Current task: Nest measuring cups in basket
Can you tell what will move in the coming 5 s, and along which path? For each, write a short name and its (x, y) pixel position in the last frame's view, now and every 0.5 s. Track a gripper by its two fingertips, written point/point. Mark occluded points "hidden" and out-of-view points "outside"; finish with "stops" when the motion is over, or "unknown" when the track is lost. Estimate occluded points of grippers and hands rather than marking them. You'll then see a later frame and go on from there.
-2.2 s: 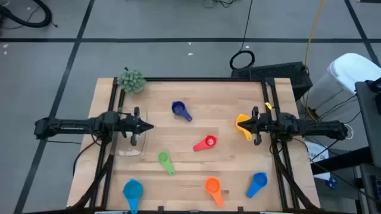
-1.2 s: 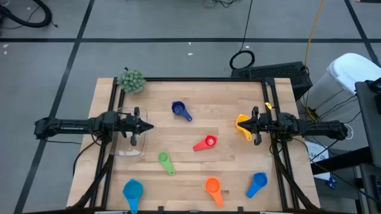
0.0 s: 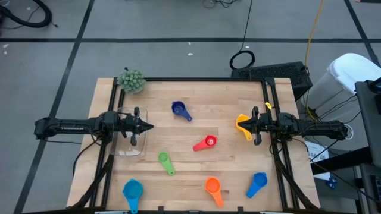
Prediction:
robot's left gripper: (154, 127)/(154, 128) (154, 127)/(154, 128) (154, 125)/(153, 126) (145, 116)/(145, 117) (142, 92)/(142, 102) (149, 101)/(149, 113) (151, 101)/(152, 108) (150, 98)/(151, 103) (159, 104)/(160, 109) (164, 101)/(164, 105) (164, 101)/(165, 105)
robot's right gripper: (237, 125)/(237, 125) (238, 124)/(238, 124) (246, 118)/(246, 118) (266, 108)/(266, 108) (245, 97)/(245, 94) (211, 102)/(213, 92) (210, 104)/(211, 95) (195, 109)/(196, 101) (226, 112)/(228, 105) (242, 132)/(243, 125) (238, 133)/(240, 127)

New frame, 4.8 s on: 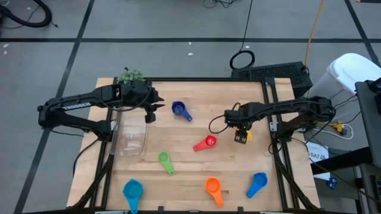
yellow measuring cup: (244, 125) (244, 125) (233, 122) (222, 121) (210, 120) (204, 121) (202, 121) (202, 121) (202, 121) (207, 119) (214, 118)
navy blue measuring cup: (181, 110) (181, 110) (181, 110) (181, 110) (181, 110) (181, 110) (181, 110) (181, 110) (181, 110) (184, 109) (188, 107)
robot's left gripper: (164, 100)/(165, 105) (164, 101)/(165, 105) (164, 101)/(165, 105) (165, 100)/(166, 104) (165, 99)/(166, 104) (165, 99)/(166, 104) (166, 99)/(166, 104) (160, 95)/(161, 100) (156, 97)/(157, 101) stops
robot's right gripper: (240, 134)/(241, 127) (239, 129)/(239, 128) (227, 125)/(227, 125) (208, 123)/(208, 123) (206, 125)/(206, 125) (202, 126)/(202, 122) (191, 110)/(192, 104) (180, 105)/(182, 99) (179, 108)/(182, 102) (179, 108)/(180, 104) (179, 105)/(179, 105)

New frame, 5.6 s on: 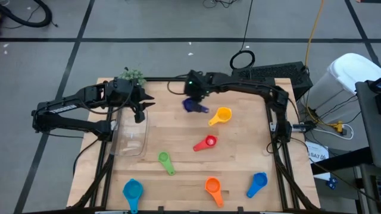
yellow measuring cup: (221, 116) (221, 117) (221, 117) (219, 118) (217, 119) stops
navy blue measuring cup: (193, 106) (210, 111) (227, 117) (225, 118) (223, 119) (221, 120) stops
robot's left gripper: (154, 99)/(155, 103) (154, 99)/(155, 103) (155, 98)/(156, 102) (155, 98)/(156, 102) (155, 98)/(156, 102) (164, 100)/(165, 104) (176, 101)/(177, 105) (186, 98)/(187, 102) (195, 103)/(196, 106) (200, 108)/(201, 112) (203, 115)/(204, 118)
robot's right gripper: (191, 97)/(191, 97) (219, 100)/(219, 100) (224, 108)/(224, 108) (217, 108)/(219, 105) (231, 115)/(235, 108) (231, 124)/(234, 118) (229, 126)/(231, 121) stops

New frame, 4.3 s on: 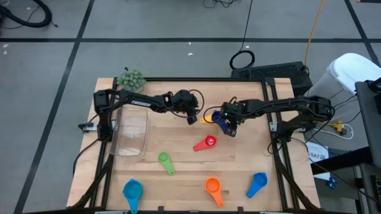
robot's left gripper: (198, 107)/(199, 111) (202, 111)/(203, 115) (202, 115)/(203, 118) (202, 109)/(204, 113) (202, 106)/(202, 107) (203, 111)/(203, 111) (204, 116)/(204, 116) (201, 115)/(201, 115) (195, 115)/(195, 115) (196, 119)/(196, 119) (200, 121)/(200, 121)
robot's right gripper: (227, 126)/(229, 120) (226, 126)/(228, 120) (225, 126)/(227, 121) (226, 127)/(228, 121) (228, 128)/(229, 122) (220, 129)/(222, 123) (218, 123)/(220, 117) (225, 117)/(227, 112) (230, 119)/(232, 114) (228, 120)/(228, 120) (219, 130)/(219, 130)

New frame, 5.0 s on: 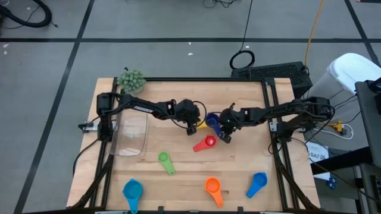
yellow measuring cup: (208, 122) (206, 120) (204, 119) (201, 118) (202, 118) (202, 118) (202, 119) (201, 121) (201, 121) (202, 124) (204, 128)
navy blue measuring cup: (214, 122) (210, 122) (207, 122) (204, 122) (204, 122) (204, 122) (205, 123) (206, 123) (205, 123) (208, 124) (208, 124)
robot's left gripper: (200, 121)/(200, 121) (201, 119)/(201, 119) (196, 115)/(196, 115) (187, 100)/(187, 101) (187, 102)/(187, 102) (192, 101)/(192, 102) (191, 116)/(191, 117) (191, 117)/(192, 117) (188, 114)/(189, 115) (191, 130)/(191, 131) (189, 121)/(189, 122)

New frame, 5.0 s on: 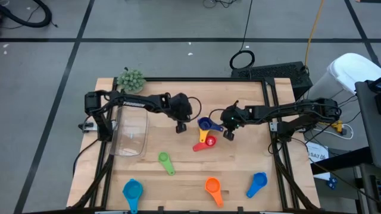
navy blue measuring cup: (208, 124) (208, 124) (208, 126) (208, 132) (207, 132) (205, 131) (205, 127) stops
robot's left gripper: (189, 121)/(189, 122) (191, 125)/(191, 126) (194, 129)/(194, 130) (195, 129)/(195, 129) (198, 128)/(198, 128) (201, 124)/(201, 124) (199, 117)/(199, 118) (184, 116)/(184, 116) (184, 136)/(184, 136) (189, 140)/(189, 141) (193, 140)/(193, 141)
robot's right gripper: (221, 125)/(221, 125) (223, 124)/(223, 124) (217, 129)/(217, 129) (213, 132)/(213, 132) (212, 134)/(212, 134) (210, 127)/(210, 127) (206, 119)/(206, 119) (222, 124)/(222, 124) (220, 138)/(220, 136) (218, 142)/(221, 136) (215, 145)/(217, 139)

